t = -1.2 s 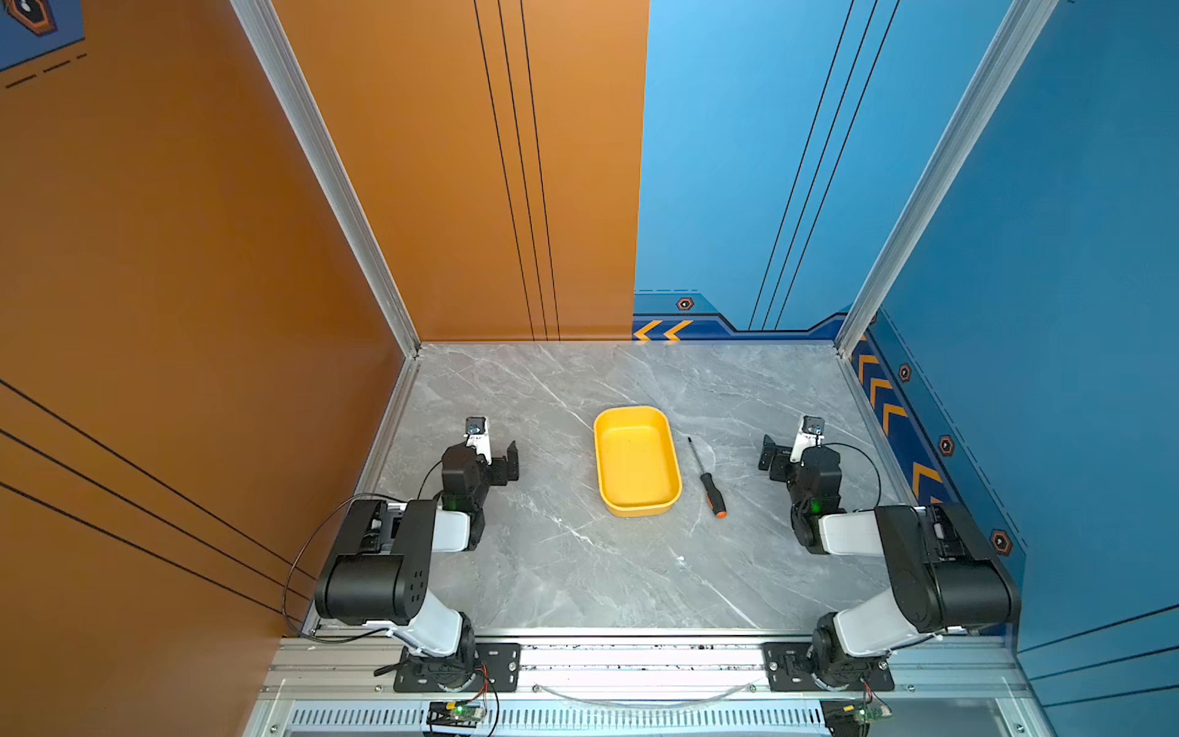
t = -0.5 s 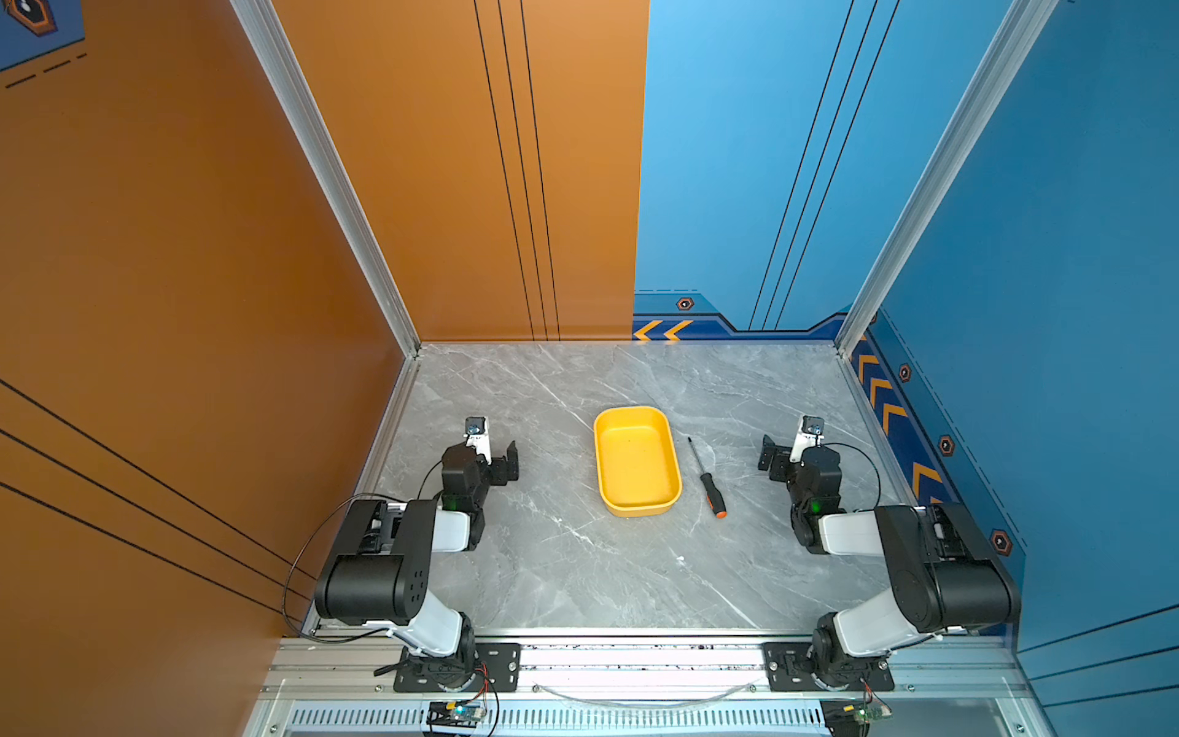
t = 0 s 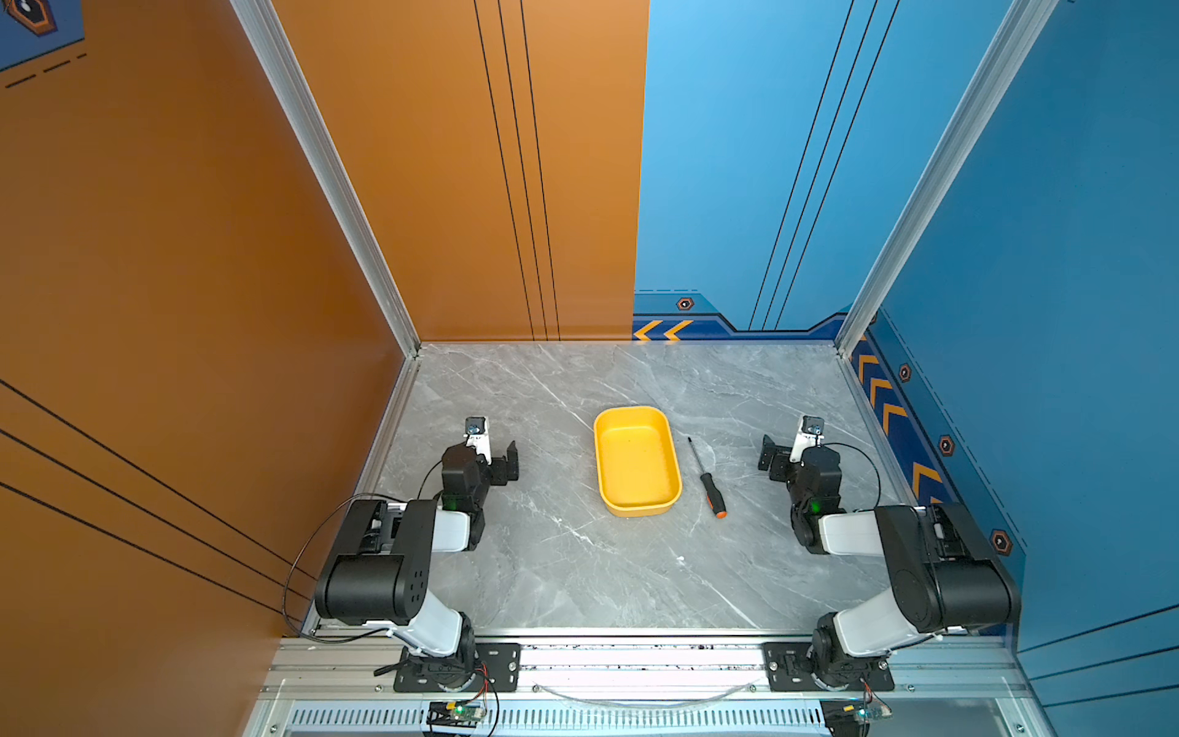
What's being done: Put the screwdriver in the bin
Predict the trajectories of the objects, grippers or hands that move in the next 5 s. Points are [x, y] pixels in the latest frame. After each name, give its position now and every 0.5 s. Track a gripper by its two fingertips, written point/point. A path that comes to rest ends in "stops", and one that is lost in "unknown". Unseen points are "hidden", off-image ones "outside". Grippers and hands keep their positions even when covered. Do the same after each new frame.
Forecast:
black and orange screwdriver: [707, 479] [707, 479] [707, 479] [707, 479] [707, 479] [707, 479] [707, 479] [712, 468] [704, 446] [672, 437] [646, 454]
left gripper: [514, 440]/[514, 453] [514, 432]/[514, 445] [529, 423]/[526, 440] [554, 432]/[547, 454] [559, 437]/[550, 459] [563, 439]/[554, 460] [566, 441]/[557, 460] stops
right gripper: [766, 435]/[763, 451] [763, 421]/[763, 438] [734, 432]/[741, 451] [696, 480]/[703, 502] [701, 481]/[701, 502] [702, 485]/[707, 501] [703, 489]/[714, 500] [707, 483]/[719, 490] [697, 466]/[710, 471] [665, 460]/[678, 464] [640, 476]/[653, 479]

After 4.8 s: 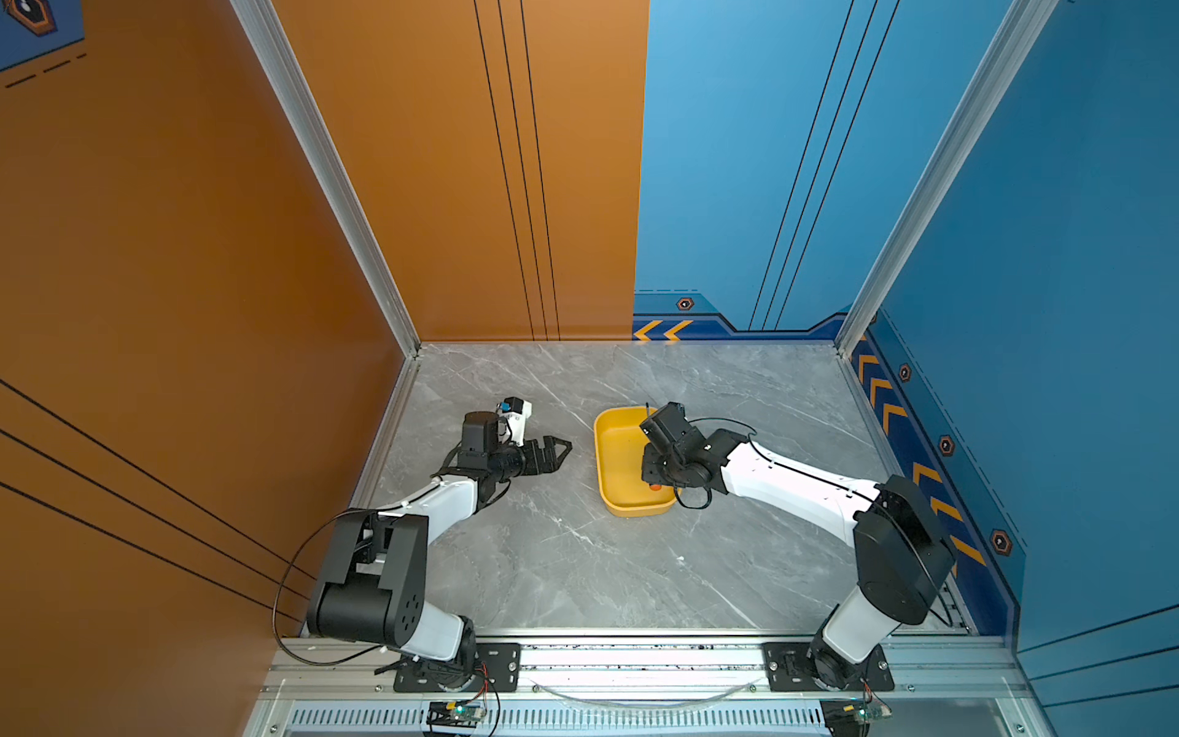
black and orange screwdriver: [652, 450] [639, 460] stops
left gripper: [571, 442]/[562, 461] [573, 444]/[564, 461] [575, 444]/[564, 461] [575, 444]/[564, 461] [575, 446]/[564, 462] [570, 439]/[560, 458] [550, 428]/[545, 448] [523, 426]/[521, 442] [508, 428]/[508, 443] [514, 439]/[513, 452] [515, 440]/[514, 453]
right gripper: [647, 472]/[660, 475] [633, 482]/[646, 484] [630, 486]/[645, 488] [628, 486]/[647, 488] [628, 479]/[648, 481] [690, 439]/[696, 460] [768, 441]/[770, 461] [785, 451]/[783, 469] [778, 440]/[776, 458] [771, 436]/[769, 453] [766, 435]/[764, 451]

